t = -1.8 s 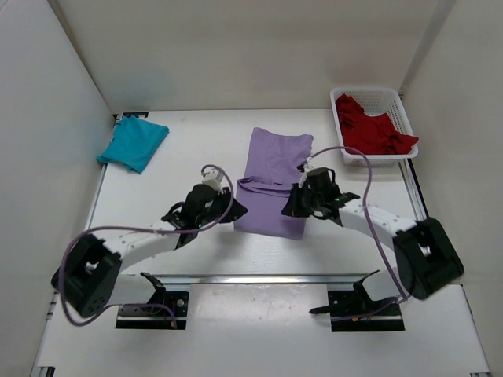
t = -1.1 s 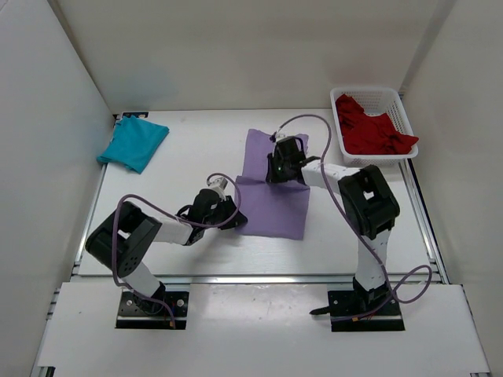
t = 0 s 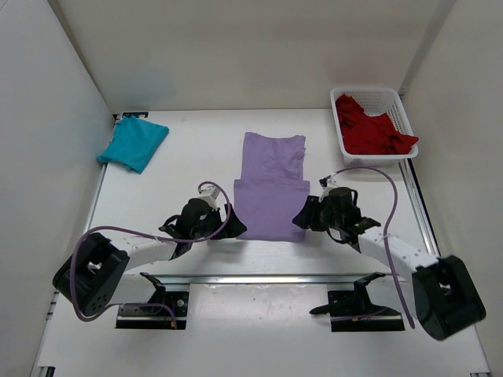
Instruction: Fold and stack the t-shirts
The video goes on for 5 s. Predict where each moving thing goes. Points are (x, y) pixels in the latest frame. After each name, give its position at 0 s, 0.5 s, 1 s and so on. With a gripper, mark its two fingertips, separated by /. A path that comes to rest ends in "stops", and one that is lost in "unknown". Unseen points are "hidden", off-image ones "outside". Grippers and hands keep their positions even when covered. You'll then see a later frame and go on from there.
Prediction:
purple t-shirt: (272, 188) (272, 188) (271, 193) (267, 215) (267, 194) (269, 185) (269, 183) (267, 184) stops
robot's left gripper: (227, 229)/(245, 228) (236, 233)/(242, 233) (237, 235)/(237, 235) (225, 251)/(225, 251) (235, 176)/(235, 176) (231, 155)/(239, 150) (246, 158)/(254, 155) (238, 171)/(245, 167) (242, 156)/(250, 151) (224, 161)/(231, 156) (215, 167)/(233, 160)
robot's right gripper: (294, 220)/(302, 221) (297, 233)/(307, 235) (297, 239)/(298, 239) (290, 269)/(292, 269) (307, 187)/(308, 187) (301, 155)/(305, 157) (293, 169)/(295, 170) (295, 188)/(297, 189) (288, 157)/(289, 157) (285, 158)/(286, 159) (274, 146)/(283, 149)

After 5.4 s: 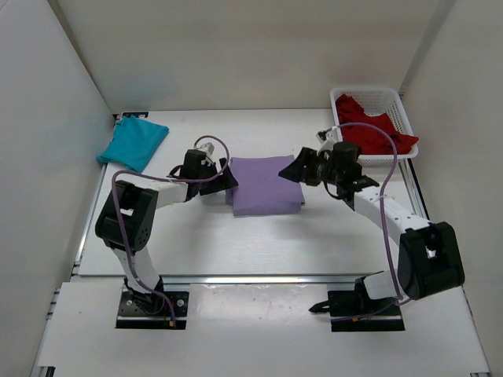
purple t-shirt: (265, 186) (281, 183) (200, 122) (132, 142) stops
red t-shirt: (371, 130) (371, 130) (371, 130) (371, 130) (371, 130) (371, 130) (371, 130) (365, 125) (333, 97) (290, 123) (262, 228)
robot's left gripper: (219, 189)/(237, 185) (259, 181)/(259, 181) (202, 113)/(202, 113) (138, 175)/(141, 156) (213, 161)/(226, 151) (260, 214)/(278, 219) (252, 226)/(270, 230) (243, 215)/(261, 217) (238, 207)/(255, 208) (191, 184)/(205, 179) (198, 199)/(214, 194)
robot's right gripper: (279, 173)/(290, 176) (290, 191)/(300, 194) (289, 199)/(298, 202) (276, 205)/(286, 206) (305, 152)/(307, 152) (362, 126)/(377, 132) (361, 132)/(375, 136) (362, 131)/(364, 131) (374, 74)/(376, 75) (337, 47)/(340, 46) (286, 164)/(292, 167)

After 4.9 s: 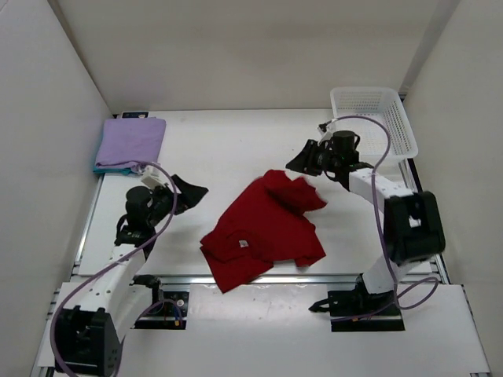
red t-shirt: (263, 228) (259, 228) (259, 226) (259, 225) (277, 218) (292, 218) (306, 218) (315, 217) (308, 212) (269, 193) (220, 162)
robot's left gripper: (192, 195)/(206, 189) (201, 213)/(220, 211) (178, 205)/(190, 198) (177, 203)/(187, 196) (198, 209)/(210, 205) (233, 217)/(247, 214) (267, 198)/(282, 193) (265, 199)/(279, 194) (264, 200)/(272, 199) (253, 179)/(253, 179) (175, 101)/(175, 101)
robot's right gripper: (287, 164)/(291, 166) (269, 194)/(271, 194) (222, 255)/(231, 244) (212, 251)/(222, 237) (246, 217)/(249, 214) (320, 202)/(323, 202) (327, 200)/(330, 201) (316, 203)/(318, 203) (318, 201)/(320, 201) (305, 203)/(308, 203) (297, 171)/(300, 170)

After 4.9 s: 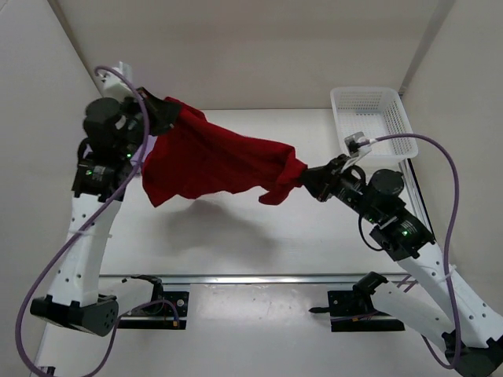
red t-shirt: (216, 157) (241, 188) (254, 203) (254, 203) (254, 203) (255, 203) (256, 203) (256, 203) (255, 202) (272, 186) (269, 186)
robot's left gripper: (179, 104)/(179, 104) (226, 149)/(230, 148) (180, 171)/(193, 165) (174, 216)/(186, 206) (189, 200)/(189, 200) (191, 184)/(191, 184) (196, 201)/(196, 201) (195, 200)/(195, 200) (199, 201)/(199, 201) (154, 120)/(154, 120) (138, 100)/(138, 100)
robot's right gripper: (296, 172)/(298, 171) (311, 195)/(313, 196) (310, 180)/(313, 181) (293, 219)/(296, 219) (295, 223)/(299, 223) (307, 233)/(315, 233) (294, 234)/(302, 232) (292, 236)/(302, 233) (297, 228)/(300, 227) (358, 131)/(361, 131) (346, 79)/(350, 79)

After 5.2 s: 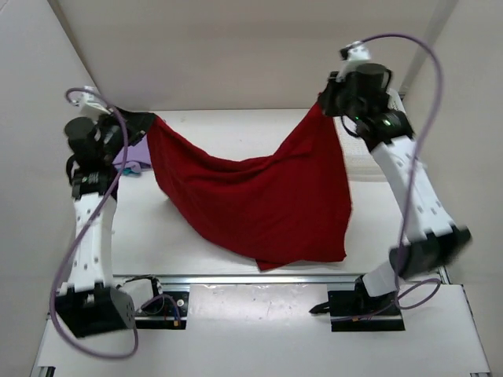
red t-shirt: (259, 192) (244, 111) (242, 104) (241, 164) (243, 174) (242, 167) (241, 161) (240, 160) (240, 160) (241, 161) (247, 164)
robot's left gripper: (153, 114)/(153, 114) (137, 56)/(137, 56) (123, 91)/(123, 91) (161, 211)/(161, 211) (168, 217)/(168, 217) (158, 189)/(158, 189) (156, 184)/(156, 184) (149, 177)/(154, 164) (161, 194)/(162, 191) (164, 203)/(165, 202) (167, 194)/(168, 192)
robot's right gripper: (319, 98)/(321, 98) (351, 19)/(353, 19) (356, 68)/(358, 68) (324, 223)/(326, 224) (316, 231)/(318, 232) (325, 184)/(327, 185) (319, 147)/(320, 147) (310, 144)/(316, 146) (328, 193)/(334, 196) (325, 190)/(332, 195) (335, 207)/(337, 208)

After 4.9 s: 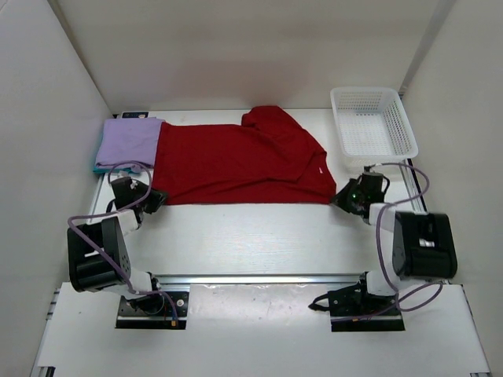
red t-shirt: (244, 162) (261, 173) (261, 174) (260, 172) (257, 195) (259, 203) (259, 203) (259, 203) (259, 203) (259, 202) (259, 196)
robot's left gripper: (165, 196)/(167, 194) (167, 205)/(169, 202) (168, 215)/(174, 207) (170, 203)/(170, 203) (160, 222)/(160, 222) (168, 227)/(171, 223) (177, 210)/(191, 199) (186, 210)/(192, 204) (198, 211)/(205, 207) (217, 233)/(225, 230) (190, 223)/(198, 218)
robot's right gripper: (332, 199)/(333, 200) (348, 215)/(355, 221) (305, 216)/(315, 219) (302, 215)/(304, 215) (298, 246)/(300, 246) (311, 228)/(318, 230) (311, 229)/(319, 231) (304, 221)/(306, 221) (289, 203)/(294, 203) (333, 220)/(336, 221) (319, 195)/(321, 196)

